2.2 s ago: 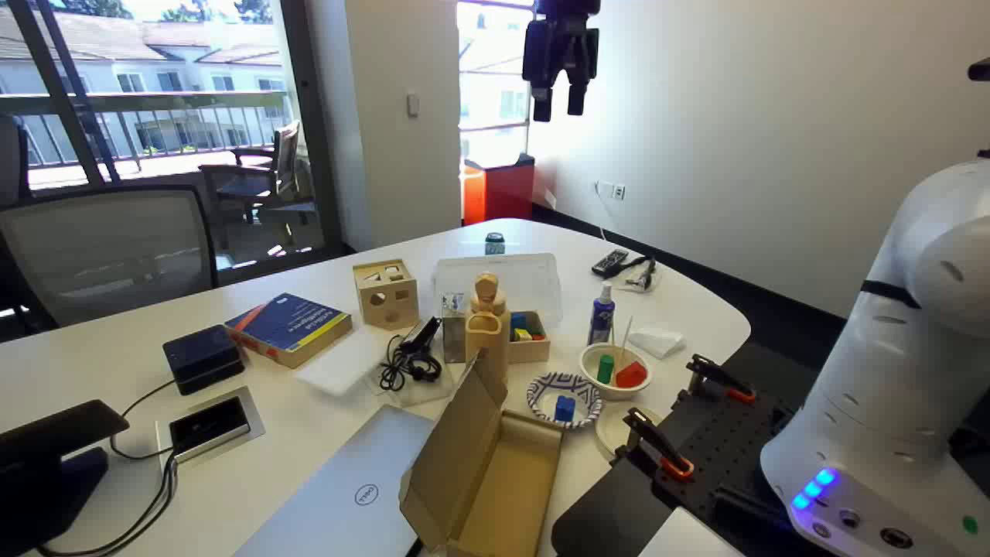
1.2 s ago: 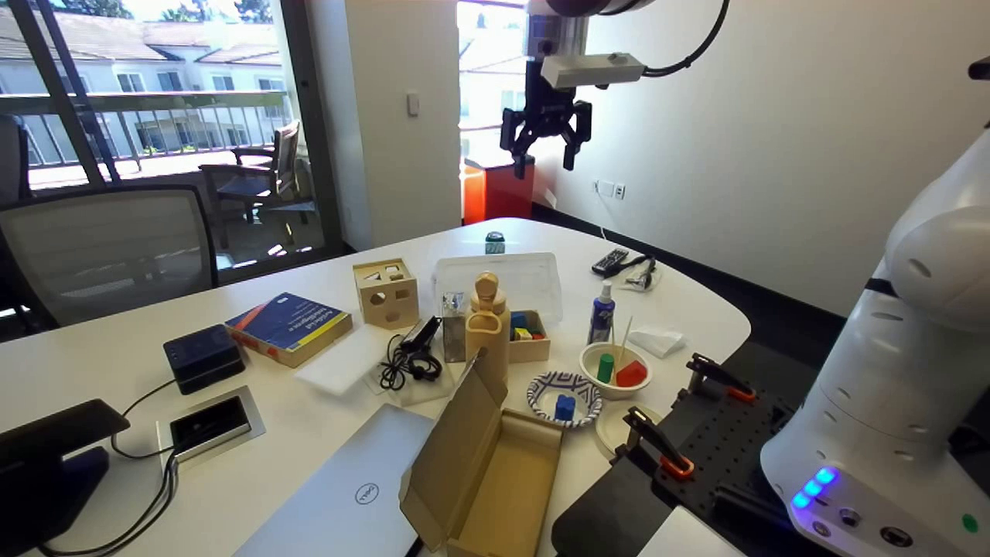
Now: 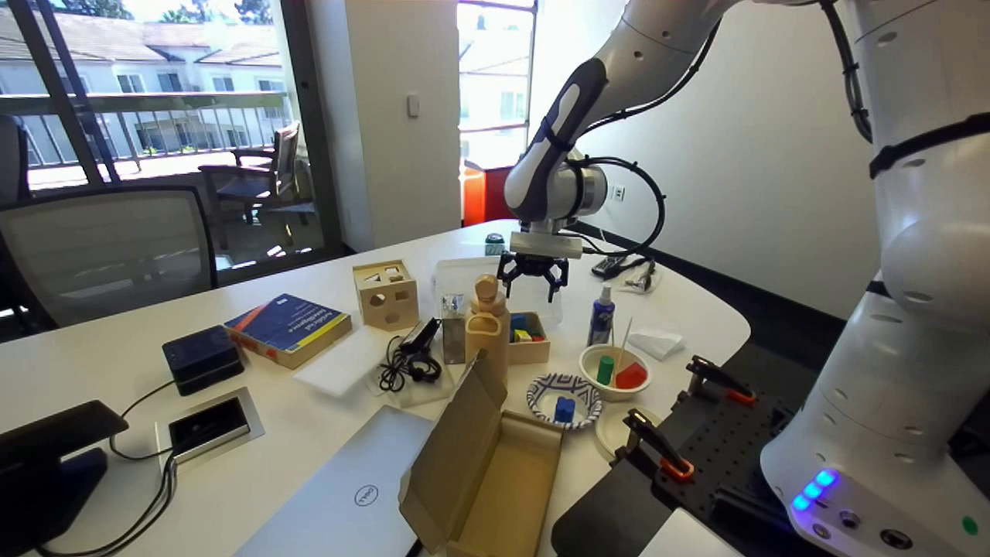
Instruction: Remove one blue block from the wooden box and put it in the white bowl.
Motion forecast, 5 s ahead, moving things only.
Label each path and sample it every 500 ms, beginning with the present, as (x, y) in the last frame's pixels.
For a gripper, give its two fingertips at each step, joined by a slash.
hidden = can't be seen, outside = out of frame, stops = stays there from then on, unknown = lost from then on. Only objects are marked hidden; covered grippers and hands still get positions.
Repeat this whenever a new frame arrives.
gripper: (548, 299)/(510, 295) (541, 315)/(504, 311) (536, 323)/(503, 319) (530, 331)/(503, 328) (523, 334)/(501, 332) (522, 338)/(502, 336) (526, 341)/(500, 339) (524, 341)/(499, 340) (526, 346)/(501, 345) (522, 347)/(508, 347) (530, 345)/(505, 343)

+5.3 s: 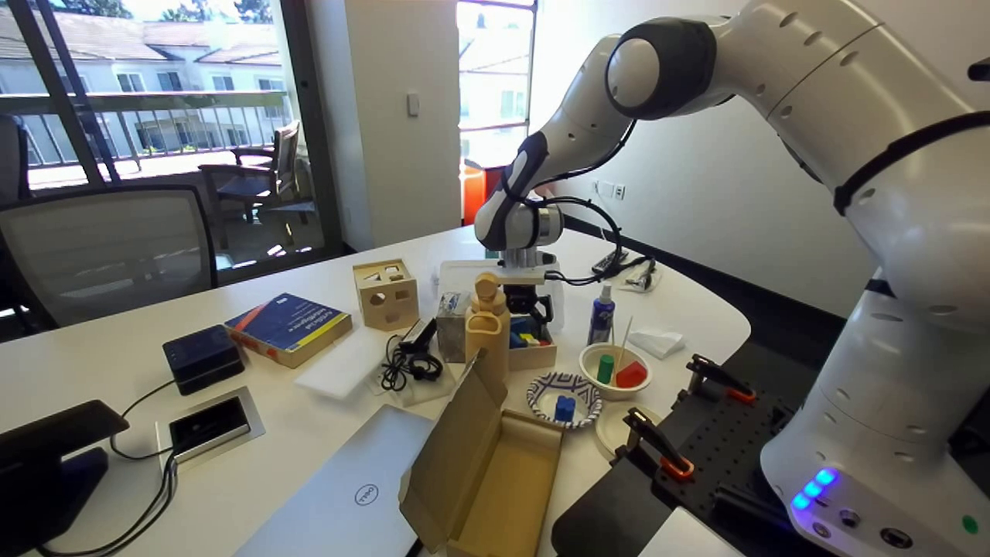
gripper: (539, 339)/(504, 338) (539, 342)/(504, 341) (538, 342)/(503, 340) (534, 343)/(508, 342) (527, 343)/(513, 343) (526, 343)/(512, 342) (523, 326)/(508, 326) (541, 323)/(511, 323) (542, 325)/(506, 324) (546, 338)/(511, 337) (543, 342)/(508, 342)

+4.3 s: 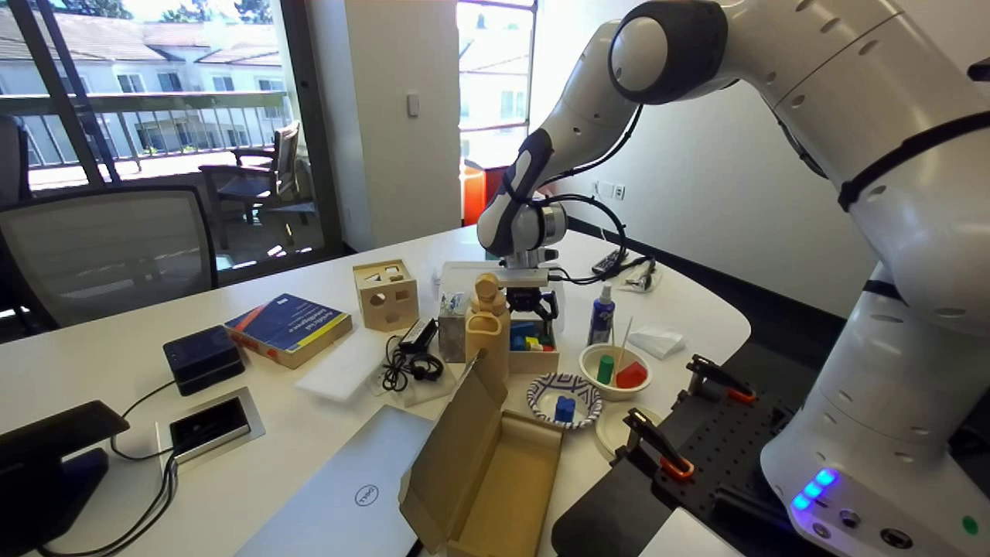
blue block: (523, 333) (523, 333) (522, 333) (525, 334) (525, 333) (523, 323) (537, 320) (582, 333) (599, 339) (612, 350) (617, 381)
gripper: (545, 334)/(510, 334) (545, 341)/(510, 341) (540, 343)/(507, 344) (535, 346)/(521, 347) (530, 351)/(530, 351) (526, 340)/(526, 340) (541, 339)/(541, 339) (586, 352)/(586, 352) (615, 354)/(615, 354) (625, 355)/(606, 350) (643, 352)/(603, 342)

